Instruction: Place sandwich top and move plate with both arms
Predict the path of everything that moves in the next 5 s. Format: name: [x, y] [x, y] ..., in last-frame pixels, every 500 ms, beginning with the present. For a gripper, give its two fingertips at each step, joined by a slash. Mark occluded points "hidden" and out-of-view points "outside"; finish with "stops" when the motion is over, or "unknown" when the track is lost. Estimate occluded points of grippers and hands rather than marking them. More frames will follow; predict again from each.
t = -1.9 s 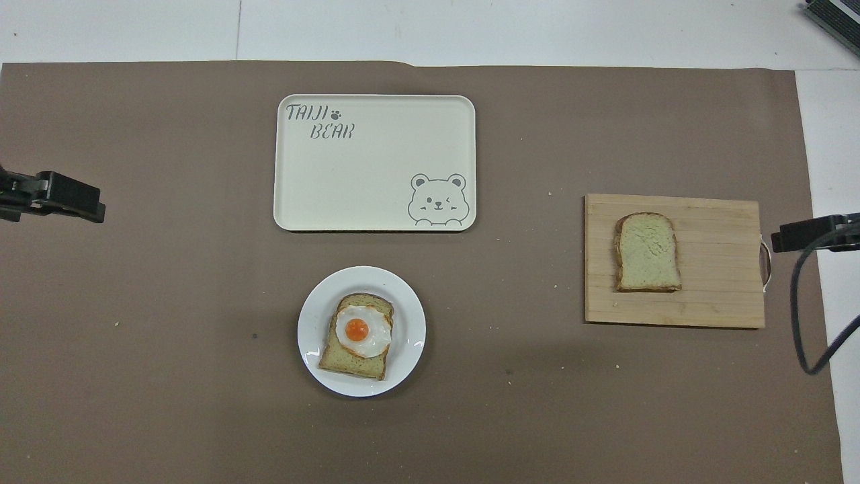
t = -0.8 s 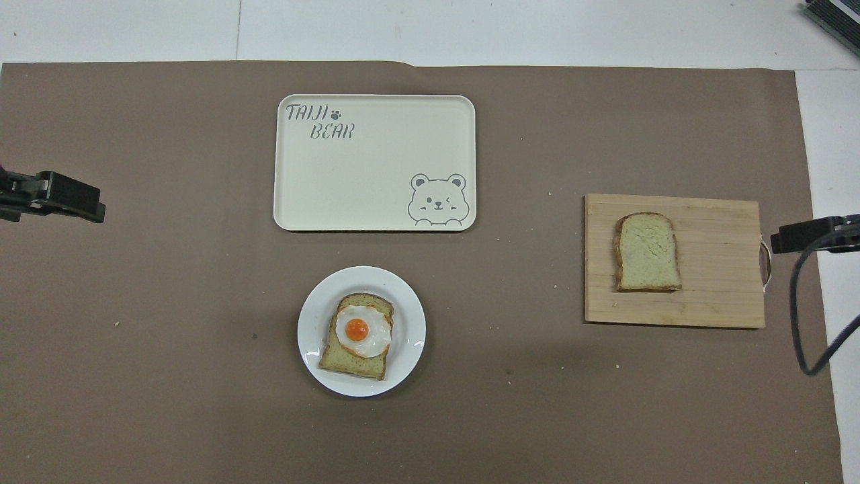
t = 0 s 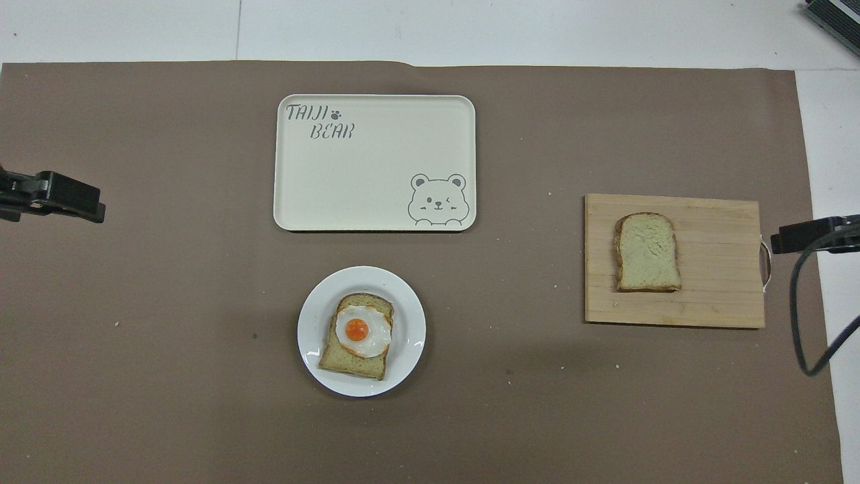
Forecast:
robot's right gripper: [857, 240]/[779, 243] [856, 240]/[778, 244] [855, 242]/[778, 245] [855, 242]/[778, 246] [849, 243]/[772, 247] [810, 233]/[740, 236] [764, 225]/[703, 227] [725, 220]/[673, 222] [701, 236]/[655, 238] [686, 245]/[644, 249] [688, 248]/[647, 251]

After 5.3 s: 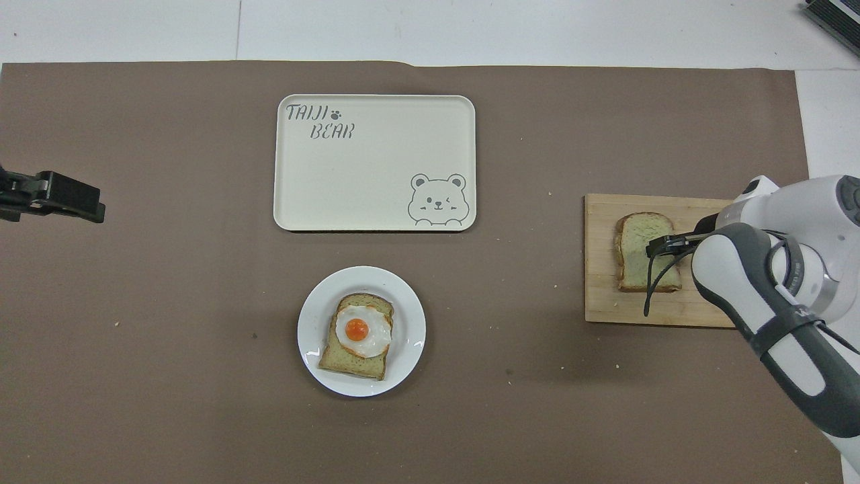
plain bread slice: [648, 253] [649, 253] [650, 253] [655, 244] [652, 249] [628, 261] [559, 285] [493, 305] [425, 313] [366, 328] [359, 338]
robot's right gripper: [676, 249]/[649, 251] [670, 249]/[656, 250] [667, 248]/[663, 248] [675, 236]/[671, 237] [676, 238]/[671, 239] [664, 247]/[660, 248] [600, 266]/[595, 267] [514, 294]/[508, 295] [425, 311]/[419, 311] [377, 330]/[372, 330] [387, 337]/[382, 337]

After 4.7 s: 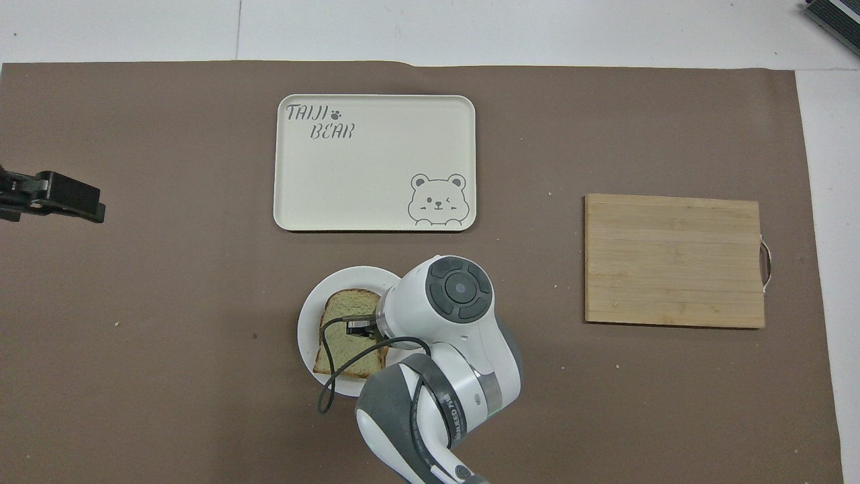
plain bread slice: [351, 333] [362, 339] [364, 341] [368, 339] [369, 340] [370, 340] [370, 340] [369, 340] [366, 341] [368, 338] [367, 327]
robot's left gripper: [96, 213]/[17, 214] [96, 213]/[17, 214] [99, 217]/[22, 217] [172, 252]/[111, 254] [235, 279]/[189, 275] [290, 308]/[249, 302] [320, 326]/[288, 320] [329, 334]/[307, 329] [326, 331]/[320, 330] [323, 321]/[319, 321] [310, 307]/[307, 307]
robot's right gripper: [379, 332]/[374, 332] [388, 337]/[383, 337] [390, 336]/[386, 336] [423, 303]/[387, 308] [503, 251]/[451, 255] [583, 231]/[526, 230] [678, 235]/[619, 223] [738, 237]/[673, 225] [810, 240]/[734, 233] [845, 239]/[763, 237] [848, 240]/[766, 237]

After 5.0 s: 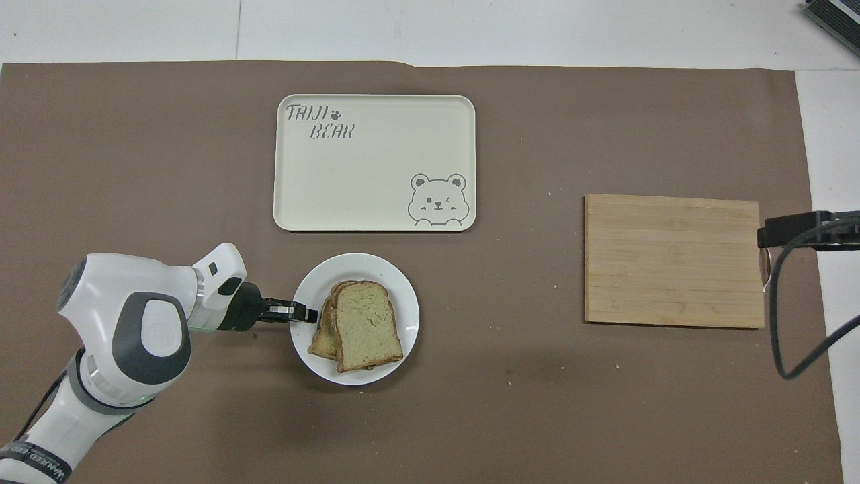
plain bread slice: [367, 327] [352, 281] [347, 231] [363, 175] [377, 141] [387, 150] stops
white round plate: [355, 319] [341, 276] [338, 223] [351, 171] [366, 138] [376, 148] stops
toast with fried egg: [349, 323] [335, 281] [333, 231] [347, 177] [364, 143] [372, 153] stops
robot's left gripper: [310, 306]/[307, 306] [300, 279]/[299, 280] [292, 222]/[291, 222] [312, 169]/[310, 170] [326, 146]/[324, 148] [333, 157]/[331, 159] [312, 146]/[295, 158] [267, 142]/[229, 156] [198, 158]/[142, 164] [121, 180]/[50, 186] [99, 210]/[22, 216]

